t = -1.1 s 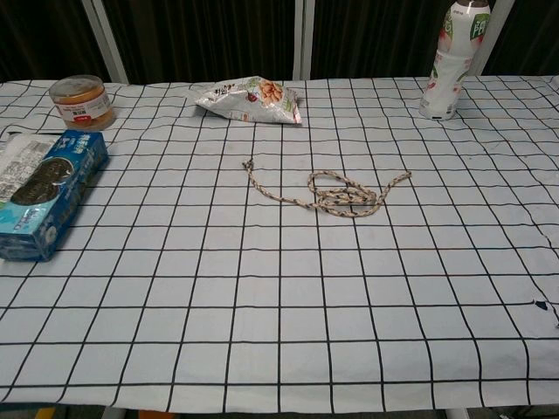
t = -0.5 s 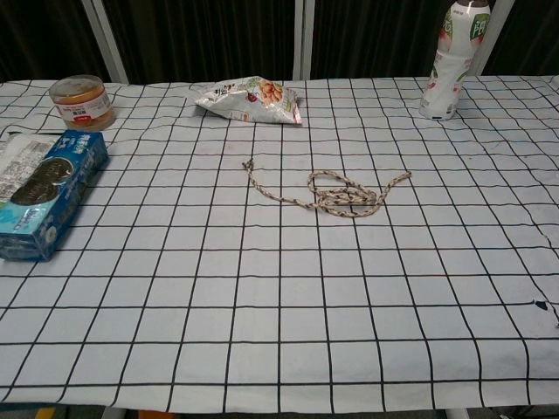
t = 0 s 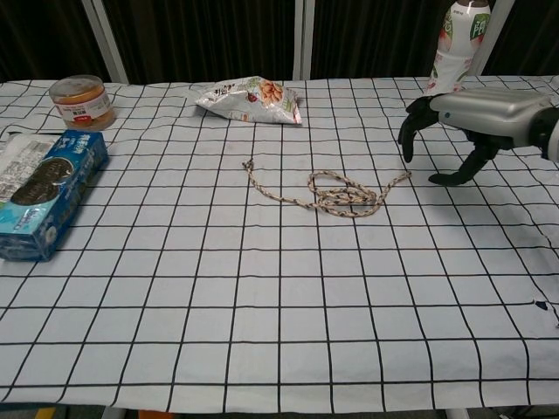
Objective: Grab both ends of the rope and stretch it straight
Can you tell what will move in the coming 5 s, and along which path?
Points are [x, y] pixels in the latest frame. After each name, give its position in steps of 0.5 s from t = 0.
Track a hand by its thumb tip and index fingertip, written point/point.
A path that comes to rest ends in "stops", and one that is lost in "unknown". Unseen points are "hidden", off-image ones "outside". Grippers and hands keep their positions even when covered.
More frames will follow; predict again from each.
left robot hand: outside outside outside outside outside [94, 133]/[141, 66] [234, 170]/[250, 158] [257, 183]/[268, 172] [264, 194]/[271, 184] [261, 194]/[266, 186] [260, 193]/[262, 187]
right robot hand: [431, 179]/[408, 161] [391, 185]/[380, 176] [393, 186]/[383, 181] [391, 184]/[384, 182] [396, 169]/[391, 168] [410, 151]/[405, 150] [413, 148]/[408, 147] [412, 149]/[407, 149] stops

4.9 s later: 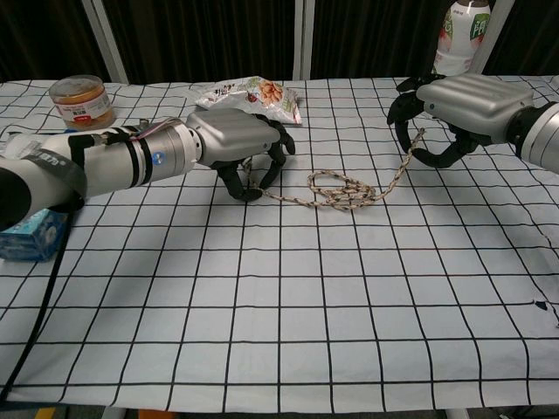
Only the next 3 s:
braided beige rope: [337, 188] [337, 187] [337, 180] [334, 168] [341, 182] [346, 199] [348, 206]
left robot hand: [259, 193]/[262, 187] [261, 194]/[263, 188] [238, 182]/[240, 176] [157, 169]/[158, 162] [116, 187]/[118, 179] [124, 191]/[128, 183] [98, 173]/[120, 140]
right robot hand: [414, 153]/[409, 152] [416, 155]/[411, 154] [446, 144]/[440, 142] [525, 126]/[518, 122] outside outside outside

